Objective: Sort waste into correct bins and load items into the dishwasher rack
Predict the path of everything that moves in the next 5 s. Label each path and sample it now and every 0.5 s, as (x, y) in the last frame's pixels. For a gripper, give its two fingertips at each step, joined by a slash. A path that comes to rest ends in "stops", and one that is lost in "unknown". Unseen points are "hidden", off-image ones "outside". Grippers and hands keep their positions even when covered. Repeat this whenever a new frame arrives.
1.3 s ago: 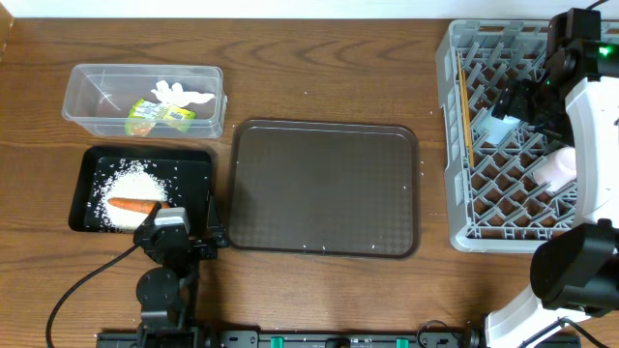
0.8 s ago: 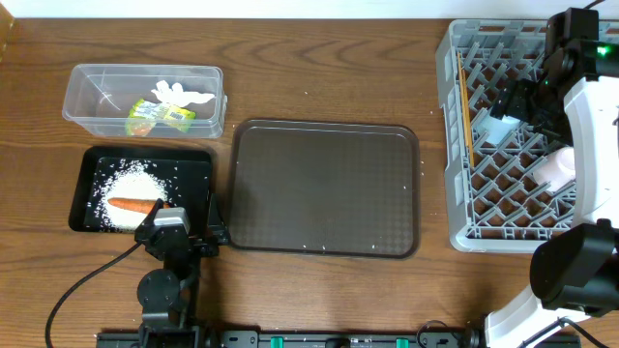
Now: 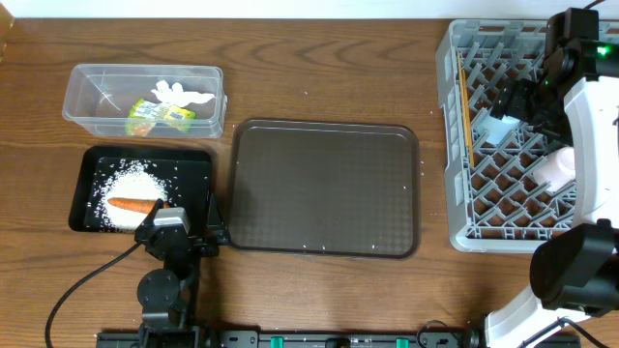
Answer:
robot's right gripper: (502, 116)/(555, 135) (502, 116)/(555, 135) (502, 115)/(555, 135) (535, 104)/(603, 129) (590, 197)/outside (529, 192)/(594, 210) (464, 202)/(511, 209) (460, 192)/(504, 197) (457, 197)/(510, 197) stops

